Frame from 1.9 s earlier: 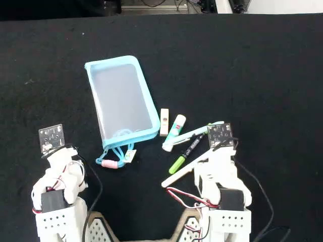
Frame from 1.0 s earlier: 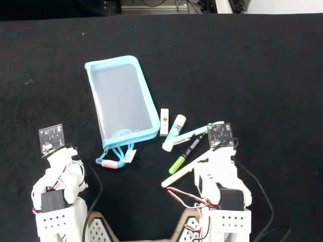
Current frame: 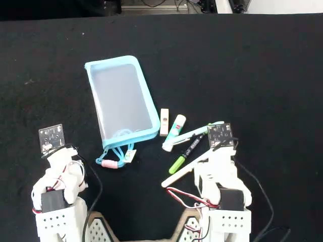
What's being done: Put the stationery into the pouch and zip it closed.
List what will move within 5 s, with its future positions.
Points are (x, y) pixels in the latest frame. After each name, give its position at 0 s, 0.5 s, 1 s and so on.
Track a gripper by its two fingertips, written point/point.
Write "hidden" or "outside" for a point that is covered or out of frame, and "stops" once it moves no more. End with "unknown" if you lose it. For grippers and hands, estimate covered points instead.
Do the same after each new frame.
left gripper: (65, 157)/(69, 156) (65, 157)/(69, 156) (65, 157)/(69, 156) (65, 157)/(69, 156) (65, 152)/(69, 152) (60, 133)/(66, 134) (30, 118)/(34, 118) (36, 112)/(49, 109) (56, 122)/(71, 119) (32, 134)/(43, 126) (24, 136)/(35, 127)
right gripper: (214, 154)/(218, 154) (214, 154)/(218, 154) (214, 154)/(218, 154) (214, 154)/(218, 154) (214, 154)/(218, 154) (214, 154)/(218, 154) (214, 154)/(218, 154) (207, 136)/(212, 135) (184, 118)/(189, 116) (133, 125)/(141, 118) (113, 152)/(122, 140)

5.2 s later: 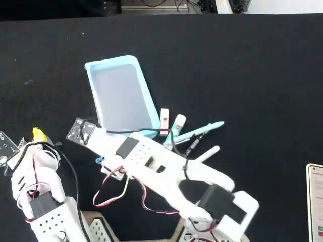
translucent blue zipper pouch: (123, 101) (123, 102) (127, 105) (129, 108) (130, 108) (130, 108) (130, 108) (128, 98) (127, 92) (127, 90) (127, 89)
pink and white eraser: (165, 122) (165, 122) (169, 121) (172, 120) (172, 120) (172, 120) (172, 120) hidden hidden hidden hidden
green and white glue stick: (175, 133) (175, 133) (179, 135) (183, 136) (182, 136) (182, 136) (182, 136) (183, 136) (183, 136) (183, 136) hidden
left gripper: (23, 137)/(34, 127) (23, 137)/(34, 127) (23, 137)/(34, 127) (23, 137)/(34, 127) (23, 137)/(34, 127) (23, 137)/(34, 127) (24, 137)/(35, 127) (51, 127)/(65, 122) (68, 118)/(87, 116) (87, 119)/(106, 118) (70, 116)/(88, 115)
right gripper: (108, 164)/(118, 151) (113, 165)/(120, 155) (131, 160)/(135, 154) (141, 160)/(144, 155) (141, 161)/(144, 156) (140, 163)/(144, 158) (140, 161)/(144, 156) (137, 137)/(141, 132) (131, 125)/(135, 120) (130, 122)/(133, 117) (123, 112)/(126, 107)

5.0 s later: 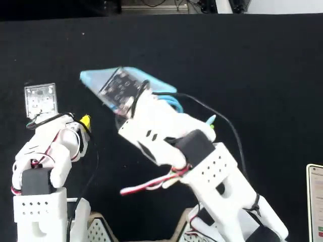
translucent blue zipper pouch: (127, 89) (131, 97) (129, 105) (124, 111) (124, 112) (124, 113) (125, 114) (125, 114) (126, 112) (124, 105) (126, 104)
left gripper: (70, 116)/(88, 115) (64, 116)/(84, 112) (71, 118)/(91, 117) (62, 119)/(81, 117) (70, 118)/(90, 118) (89, 117)/(115, 120) (95, 115)/(121, 119) (97, 113)/(123, 117) (106, 117)/(131, 124) (97, 110)/(123, 114) (94, 108)/(122, 112)
right gripper: (123, 112)/(126, 107) (128, 118)/(132, 113) (128, 121)/(132, 116) (122, 120)/(125, 115) (130, 115)/(133, 110) (131, 118)/(135, 113) stops

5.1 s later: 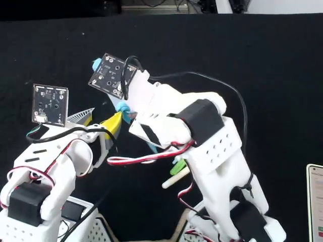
translucent blue zipper pouch: (126, 104) (132, 108) (134, 106) (132, 102) (132, 107) (134, 111) (130, 113) (126, 115) (126, 114) (126, 113) (126, 111)
left gripper: (94, 108)/(122, 112) (88, 107)/(115, 109) (85, 109)/(112, 109) (77, 111)/(103, 110) (64, 107)/(91, 105) (66, 106)/(93, 105) (67, 116)/(91, 116) (67, 127)/(89, 127) (77, 127)/(100, 129) (87, 128)/(112, 131) (96, 129)/(121, 132)
right gripper: (133, 117)/(136, 112) (144, 133)/(147, 128) (147, 138)/(151, 133) (137, 124)/(141, 121) (131, 119)/(135, 115) (135, 131)/(139, 126) (134, 137)/(137, 132) (132, 143)/(135, 138) (131, 140)/(134, 135) (130, 138)/(133, 133) (129, 136)/(132, 131)

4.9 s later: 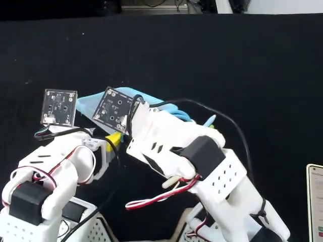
translucent blue zipper pouch: (126, 111) (126, 111) (126, 111) (126, 111) (124, 109) (120, 105) (123, 103) (131, 102) (138, 101) (143, 101) (143, 101)
left gripper: (95, 128)/(121, 132) (96, 129)/(121, 133) (95, 131)/(120, 134) (96, 132)/(122, 135) (95, 128)/(121, 131) (85, 124)/(111, 126) (80, 121)/(106, 121) (80, 116)/(106, 116) (78, 109)/(103, 110) (85, 106)/(109, 108) (103, 108)/(123, 111)
right gripper: (129, 136)/(132, 131) (129, 136)/(132, 131) (129, 136)/(132, 131) (129, 135)/(133, 130) (130, 135)/(133, 130) (133, 135)/(136, 130) (147, 129)/(150, 124) (157, 121)/(160, 116) (152, 115)/(155, 110) (148, 112)/(152, 107) (148, 114)/(152, 109)

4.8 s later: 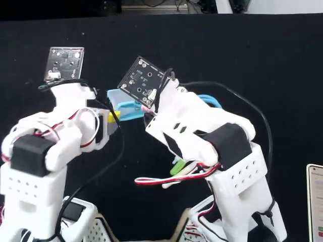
translucent blue zipper pouch: (143, 101) (143, 99) (133, 99) (123, 98) (120, 98) (120, 98) (120, 99) (118, 100) (115, 101) (113, 101) (110, 101)
left gripper: (98, 109)/(121, 112) (111, 107)/(128, 110) (100, 103)/(112, 105) (90, 99)/(96, 100) (87, 92)/(92, 92) (88, 89)/(93, 89) (85, 96)/(89, 95) (81, 103)/(85, 103) (81, 107)/(85, 107) (81, 110)/(85, 110) (79, 112)/(83, 112)
right gripper: (147, 112)/(151, 107) (149, 116)/(153, 111) (150, 111)/(154, 106) (151, 106)/(155, 101) (159, 103)/(162, 98) (164, 103)/(167, 98) (167, 102)/(170, 97) (171, 102)/(174, 97) (175, 104)/(178, 99) (178, 106)/(181, 101) (178, 108)/(181, 103)

